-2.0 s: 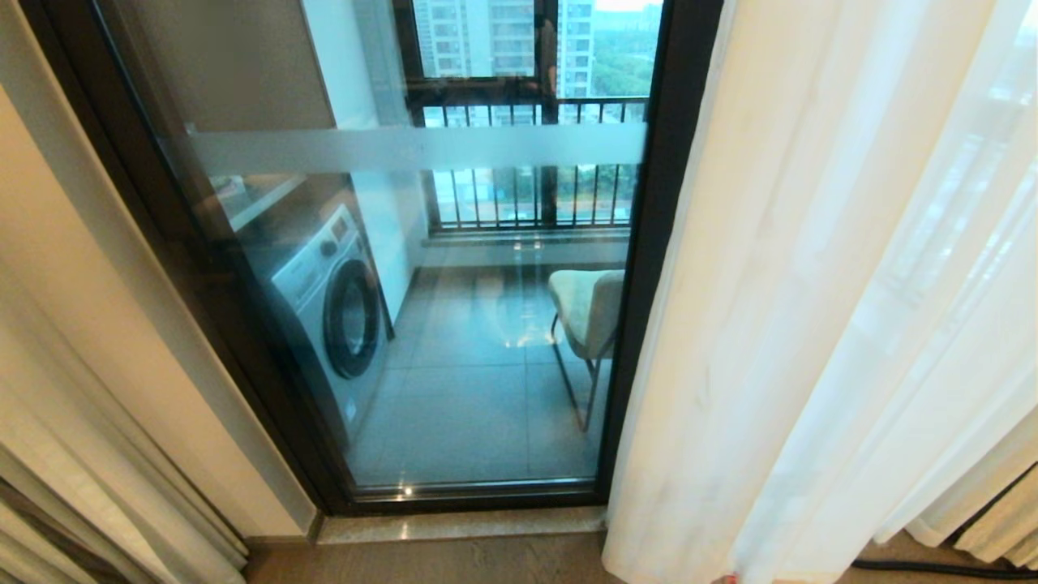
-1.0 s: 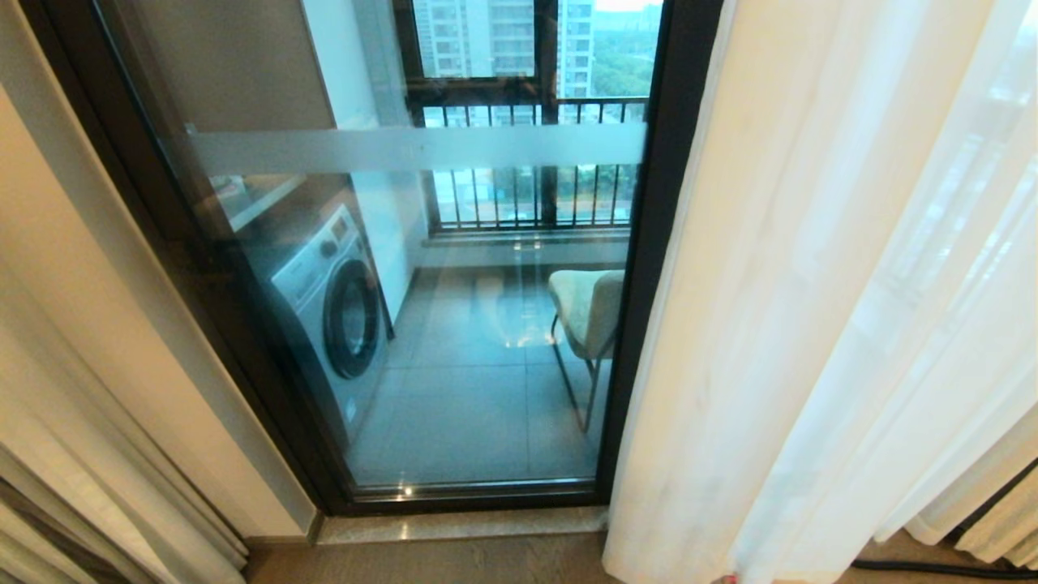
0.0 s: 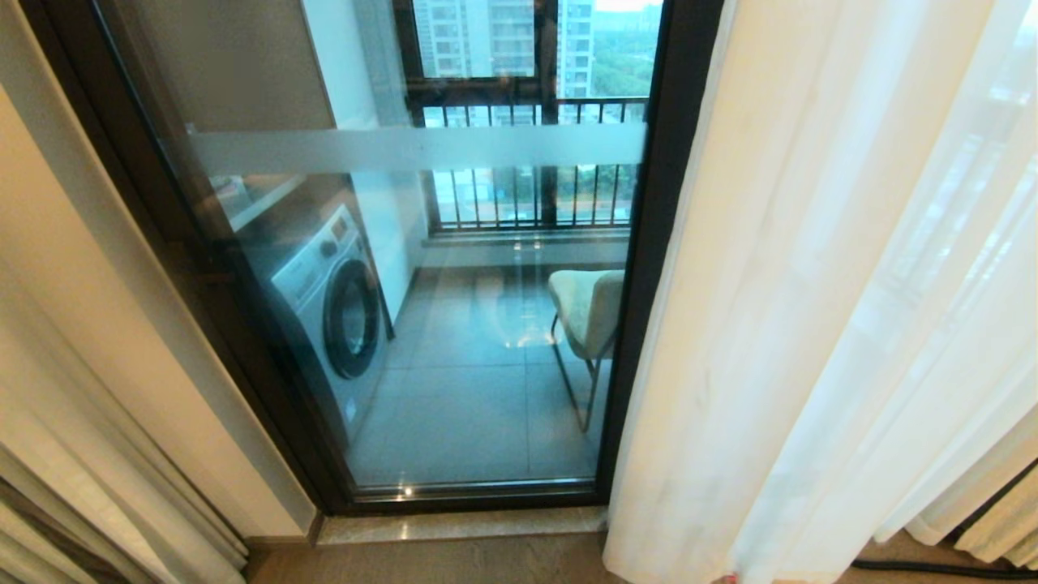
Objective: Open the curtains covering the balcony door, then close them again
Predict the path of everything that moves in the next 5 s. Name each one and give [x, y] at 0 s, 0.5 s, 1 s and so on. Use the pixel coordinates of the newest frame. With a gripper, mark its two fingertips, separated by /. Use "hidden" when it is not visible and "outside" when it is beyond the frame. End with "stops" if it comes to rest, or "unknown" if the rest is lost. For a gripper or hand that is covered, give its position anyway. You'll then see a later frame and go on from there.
white sheer curtain: [91, 454] [91, 454] [92, 453] [94, 447] [103, 421] [110, 394] [117, 367] [126, 339] [140, 312] [149, 300] [146, 302]

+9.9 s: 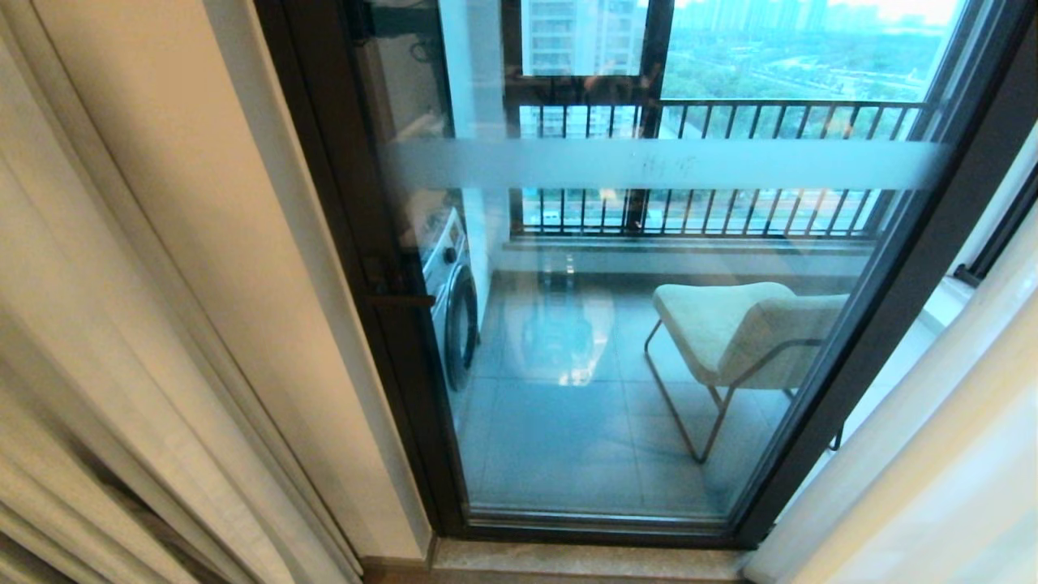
white sheer curtain: [133, 313] [133, 313] [133, 313] [133, 313] [136, 308] [140, 302] [152, 298] [172, 293] [198, 282] [208, 280] [210, 280]
robot's left gripper: outside outside outside/[14, 110] outside/[43, 125] [43, 138]/[46, 136] [47, 105]/[50, 103] [51, 57]/[55, 55] [101, 19]/[105, 16] outside outside outside

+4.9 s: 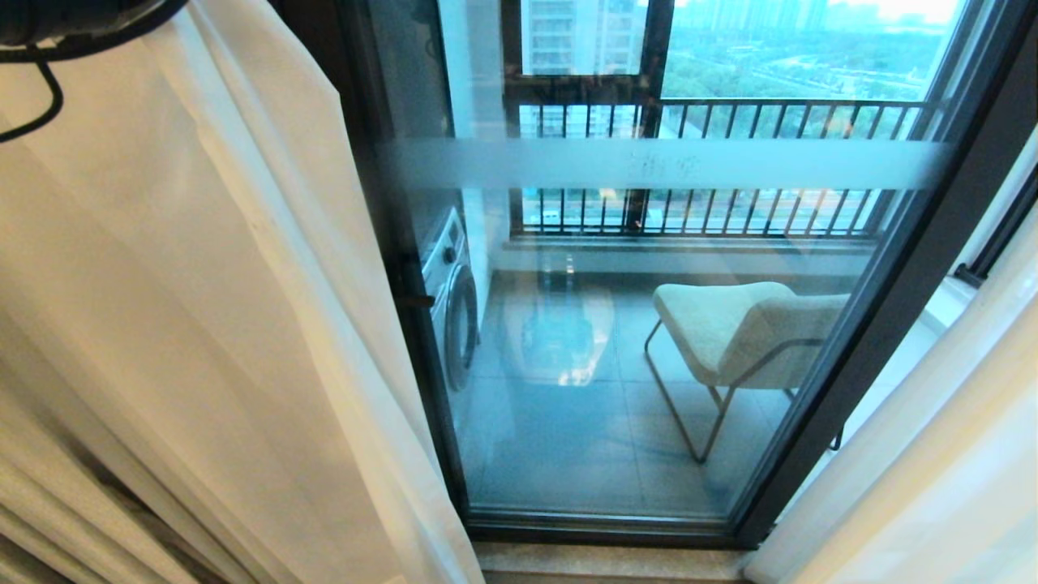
white sheer curtain: [212, 279] [202, 283] [190, 287] [192, 293] [193, 299] [193, 305] [190, 307] [192, 305] [204, 300] [218, 297] [289, 293]

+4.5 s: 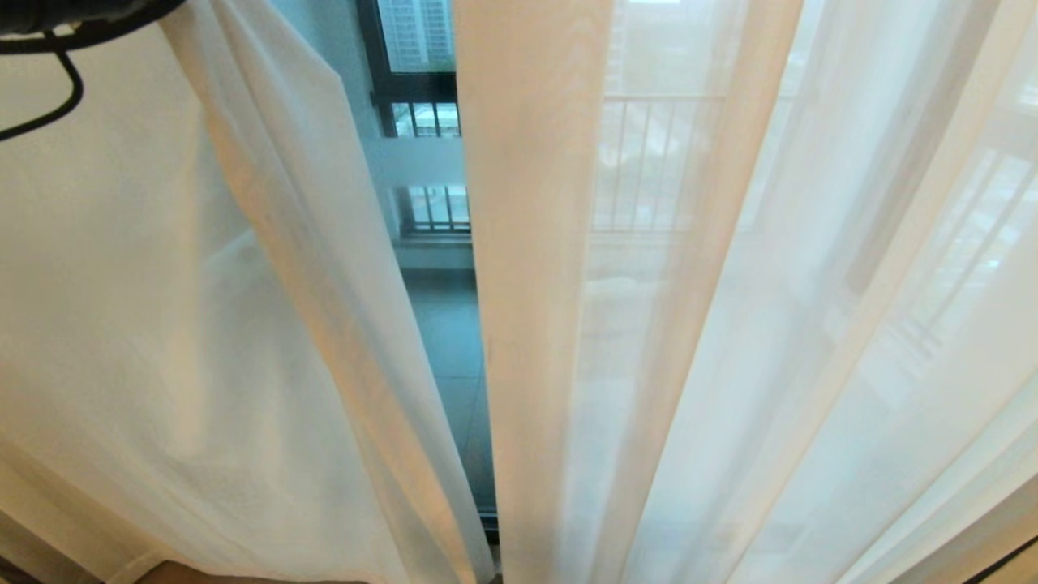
white sheer curtain: [219, 297] [294, 292] [370, 288] [432, 284] [445, 284] [431, 284] [358, 284] [295, 284] [243, 287] [224, 289] [223, 291]
robot's left gripper: outside outside outside [974, 90]/[984, 89] [1003, 252]/[1011, 253] [927, 231]/[934, 232] [724, 123]/[730, 122] [558, 68]/[563, 67] [426, 94]/[430, 94] [393, 87]/[397, 86] [361, 94]/[427, 89]

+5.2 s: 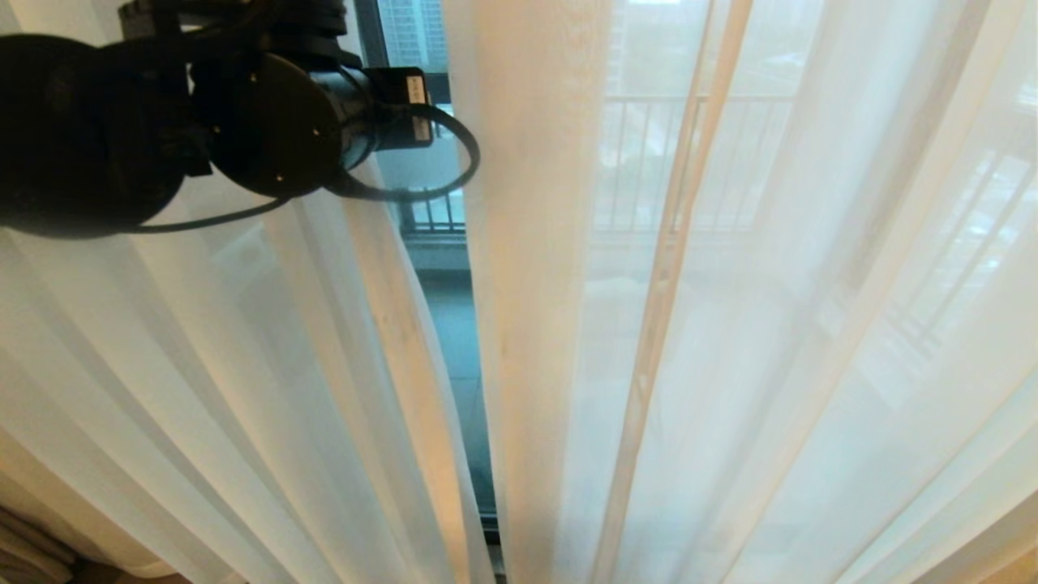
robot's left gripper: [347, 101]/[430, 96] [333, 105]/[457, 99] [207, 150]/[357, 151] [34, 222]/[161, 219] outside/[13, 378] outside [22, 550]/[25, 551] outside outside outside outside

